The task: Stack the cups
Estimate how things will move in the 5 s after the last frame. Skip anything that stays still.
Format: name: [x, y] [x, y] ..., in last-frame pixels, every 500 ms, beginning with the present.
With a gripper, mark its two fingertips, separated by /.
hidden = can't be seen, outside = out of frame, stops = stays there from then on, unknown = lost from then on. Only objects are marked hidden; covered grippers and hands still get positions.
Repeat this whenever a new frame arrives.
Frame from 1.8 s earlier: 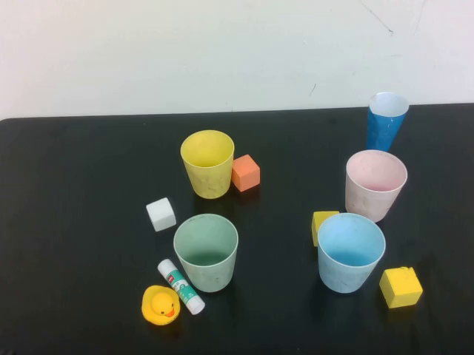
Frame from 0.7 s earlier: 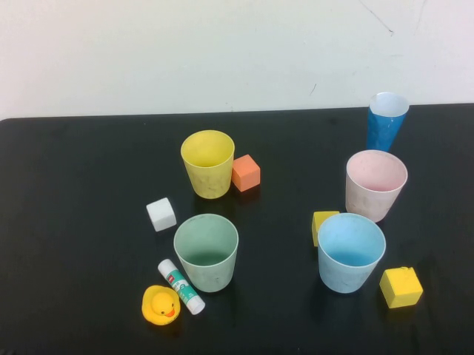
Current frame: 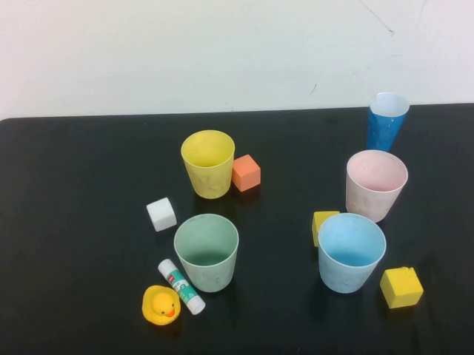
green cup: [207, 252] [207, 252] [207, 252] [207, 252] [209, 229] [213, 190] [203, 124] [205, 146] [207, 152] stops
robot's left gripper: outside outside [11, 230]/[11, 230] [158, 212]/[158, 212] [174, 234]/[205, 253] [196, 207]/[197, 208] [182, 97]/[183, 97] [179, 117]/[196, 128] [148, 6]/[149, 7] [75, 96]/[75, 96] [39, 198]/[39, 198]
robot's right gripper: outside outside outside outside outside outside outside outside outside [377, 220]/[382, 205] [362, 248]/[374, 224]

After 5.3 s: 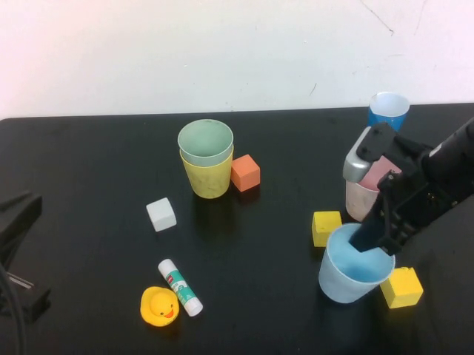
light blue cup: [355, 263] [358, 190] [383, 159] [380, 173] [382, 181] stops
robot's left gripper: [37, 203]/[37, 203] [35, 203]/[36, 203] [35, 203]/[36, 203] [35, 201]/[36, 201] outside outside outside outside outside outside outside
robot's right gripper: [355, 248]/[358, 242] [373, 127]/[374, 126] [383, 147]/[383, 146] [380, 158]/[384, 150] [391, 131]/[399, 114] [438, 84]/[439, 83] outside outside outside outside outside

